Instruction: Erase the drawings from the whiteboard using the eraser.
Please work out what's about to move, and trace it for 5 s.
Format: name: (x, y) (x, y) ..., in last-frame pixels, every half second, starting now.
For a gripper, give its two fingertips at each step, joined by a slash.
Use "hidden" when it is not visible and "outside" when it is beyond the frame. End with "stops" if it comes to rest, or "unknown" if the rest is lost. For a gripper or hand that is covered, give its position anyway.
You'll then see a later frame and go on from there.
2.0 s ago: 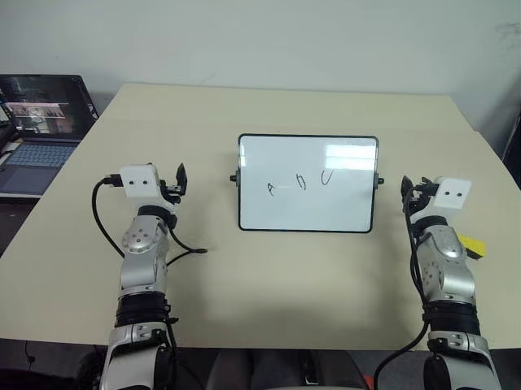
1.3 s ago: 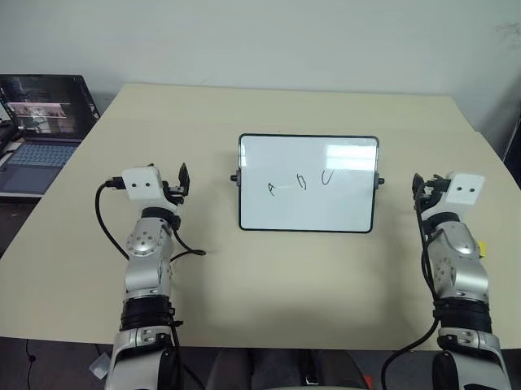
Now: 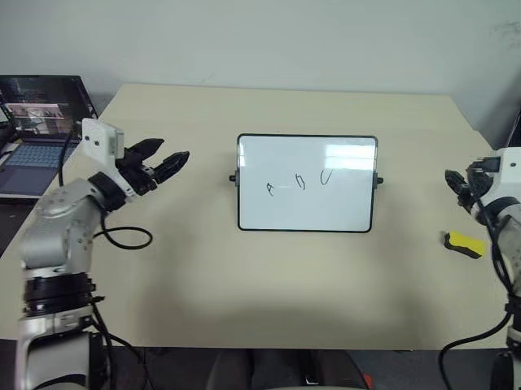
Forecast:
yellow and black eraser: (466, 245) (466, 245) (459, 239) (459, 239) (459, 239) (459, 239) (447, 233) (389, 207) (331, 180) (271, 171) (256, 174)
left gripper: (164, 140)/(190, 152) (177, 164)/(190, 184) (183, 167)/(195, 186) (184, 164)/(197, 184) (185, 166)/(198, 185) (182, 167)/(196, 185) (182, 167)/(196, 186) (181, 170)/(195, 189) (180, 172)/(194, 192) (180, 177)/(195, 197) (182, 183)/(196, 203)
right gripper: (445, 171)/(466, 168) (484, 213)/(500, 203) (479, 232)/(489, 218) (463, 238)/(475, 215) (457, 241)/(465, 218) (456, 245)/(463, 224) (443, 243)/(448, 225) (385, 216)/(390, 199) (328, 188)/(332, 173) (270, 178)/(273, 164) (254, 180)/(257, 166)

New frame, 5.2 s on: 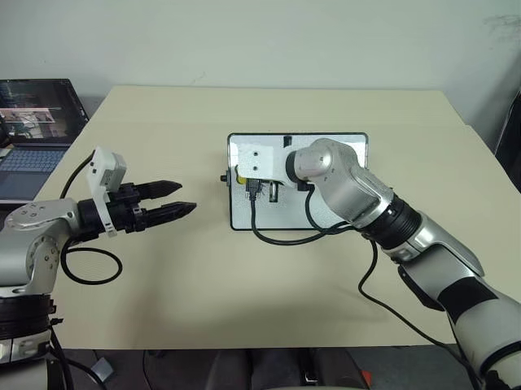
yellow and black eraser: (251, 175) hidden (248, 202) hidden (241, 207) (243, 201) (245, 201) (246, 203) (246, 180) (264, 150) (307, 135)
left gripper: (182, 185)/(197, 205) (182, 188)/(197, 207) (181, 188)/(196, 207) (181, 183)/(196, 202) (180, 183)/(196, 202) (181, 182)/(196, 201) (183, 180)/(198, 200) (184, 179)/(199, 200) (183, 179)/(198, 199) (182, 178)/(198, 197) (184, 174)/(199, 194)
right gripper: (248, 180)/(250, 167) (243, 192)/(244, 179) (246, 207)/(247, 194) (247, 195)/(248, 182) (239, 213)/(241, 200) (240, 207)/(243, 194) (243, 207)/(245, 194) (243, 208)/(246, 195) (243, 185)/(247, 173) (260, 155)/(266, 142) (304, 141)/(310, 128)

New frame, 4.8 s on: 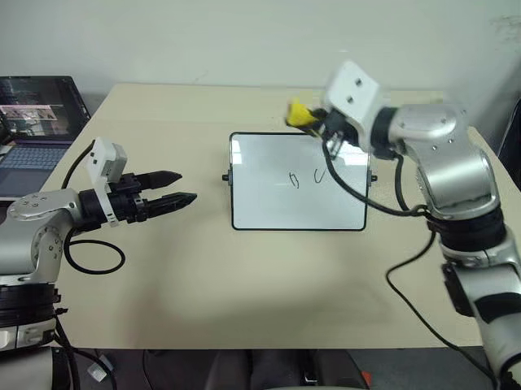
yellow and black eraser: (304, 119) (312, 160) (280, 149) (279, 164) (278, 180) (279, 183) (277, 159) (276, 135) (317, 111) (366, 152) (414, 193)
right gripper: (300, 124)/(309, 111) (309, 166)/(313, 152) (278, 157)/(280, 142) (278, 171)/(279, 157) (277, 186)/(277, 173) (278, 190)/(278, 177) (276, 166)/(279, 153) (275, 143)/(280, 129) (314, 118)/(324, 107) (360, 155)/(373, 150) (405, 193)/(422, 193)

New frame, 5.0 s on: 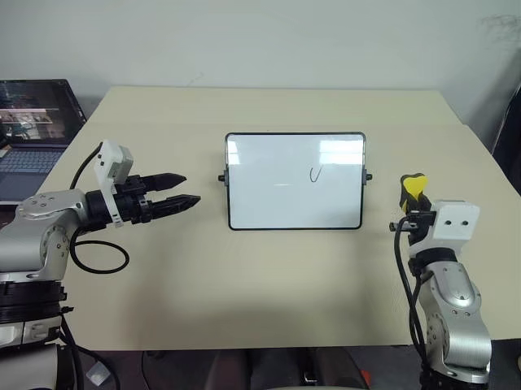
yellow and black eraser: (414, 193) (352, 150) (326, 153) (310, 171) (309, 208) (379, 193) (449, 179) (445, 219) (436, 232) (440, 242) (444, 248)
left gripper: (186, 179)/(201, 197) (186, 175)/(200, 194) (190, 173)/(204, 193) (188, 178)/(203, 198) (190, 179)/(205, 198) (192, 176)/(206, 196) (194, 174)/(208, 193) stops
right gripper: (405, 193)/(422, 193) (345, 155)/(357, 145) (323, 158)/(332, 147) (308, 176)/(314, 164) (305, 212)/(310, 200) (374, 198)/(383, 185) (444, 184)/(455, 170) (443, 224)/(452, 213) (434, 232)/(445, 226) (437, 242)/(449, 236) (436, 250)/(454, 245)

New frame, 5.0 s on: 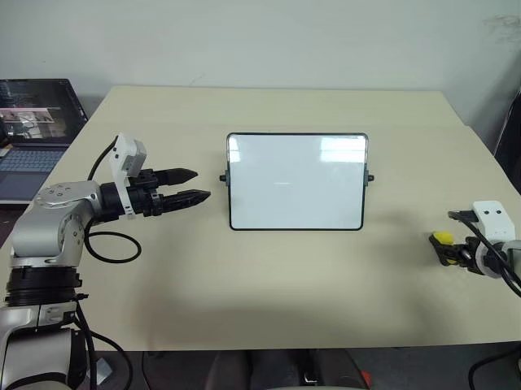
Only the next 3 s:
left gripper: (198, 173)/(211, 193) (162, 147)/(184, 165) (133, 135)/(164, 143) (133, 138)/(166, 141) (138, 149)/(172, 149) (154, 158)/(186, 157) (154, 165)/(185, 162)
right gripper: (436, 250)/(454, 245) (438, 194)/(475, 193) (386, 173)/(416, 176) (375, 181)/(402, 188) (374, 180)/(400, 189) (370, 183)/(393, 192) (367, 186)/(389, 196)

